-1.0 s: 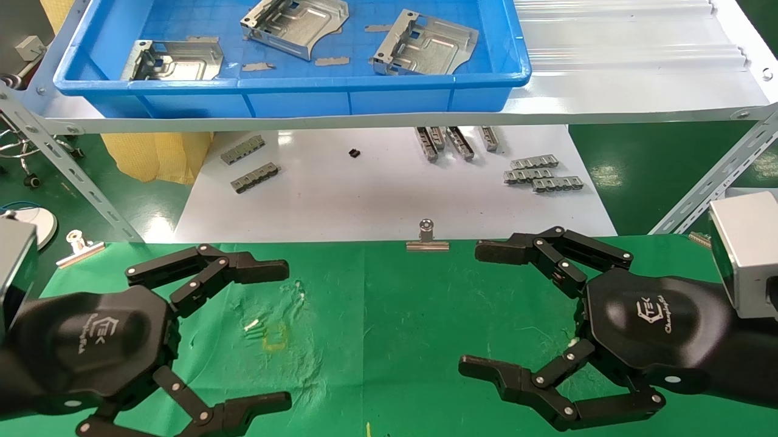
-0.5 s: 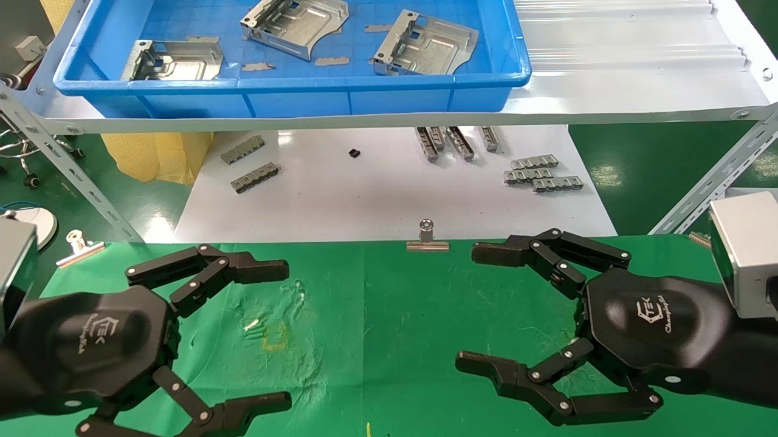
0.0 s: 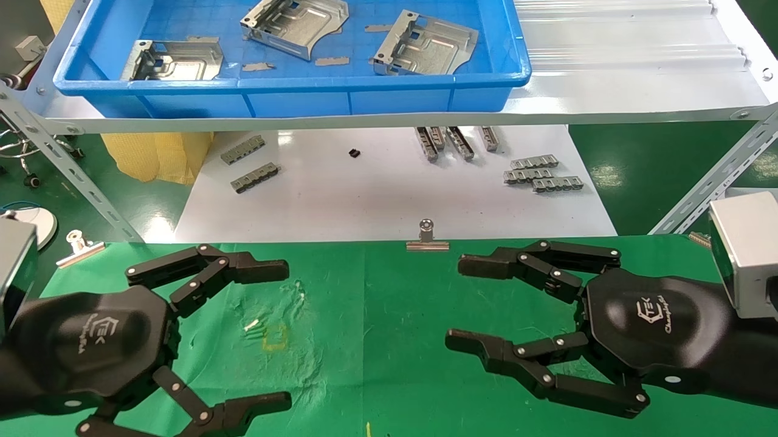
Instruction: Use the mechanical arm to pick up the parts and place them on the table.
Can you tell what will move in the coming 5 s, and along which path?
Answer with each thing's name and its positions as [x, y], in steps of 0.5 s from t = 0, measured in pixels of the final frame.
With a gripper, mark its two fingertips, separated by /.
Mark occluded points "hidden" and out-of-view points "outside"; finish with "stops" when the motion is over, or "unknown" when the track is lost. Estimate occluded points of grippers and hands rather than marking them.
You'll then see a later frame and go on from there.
silver stamped metal bracket: [295, 23] [295, 23] [295, 23] [295, 23] [295, 23] [295, 23] [295, 23] [292, 3] [343, 38] [316, 170] [276, 313]
robot's left gripper: [286, 387]/[285, 280] [286, 386]/[285, 280] [301, 237]/[286, 156] [320, 16]/outside [297, 5]/outside [291, 9]/outside [286, 8]/outside outside outside [314, 126]/[313, 115] [288, 267]/[288, 258]
robot's right gripper: [496, 335]/[501, 270] [489, 314]/[491, 285] [488, 302]/[488, 295] [488, 301]/[488, 297] [488, 301]/[488, 297] [488, 301]/[488, 297] [488, 301]/[488, 296] [488, 309]/[490, 289] [494, 329]/[497, 274] [503, 347]/[507, 263] [506, 350]/[510, 261]

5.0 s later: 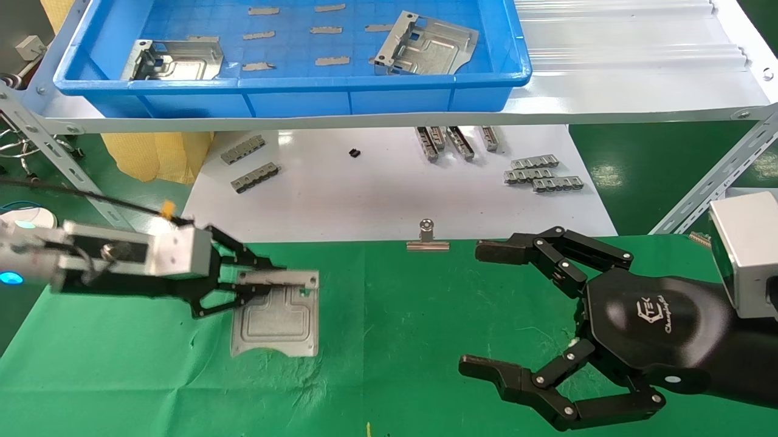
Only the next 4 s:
silver stamped metal bracket: [276, 313] [276, 330] stops
robot's left gripper: [288, 267]/[288, 258] [284, 296]/[285, 288] [288, 304]/[289, 287] [284, 318]/[281, 280] [286, 316]/[280, 263] [291, 305]/[281, 246] [291, 308]/[280, 241] [288, 345]/[281, 258] [285, 402]/[286, 288]

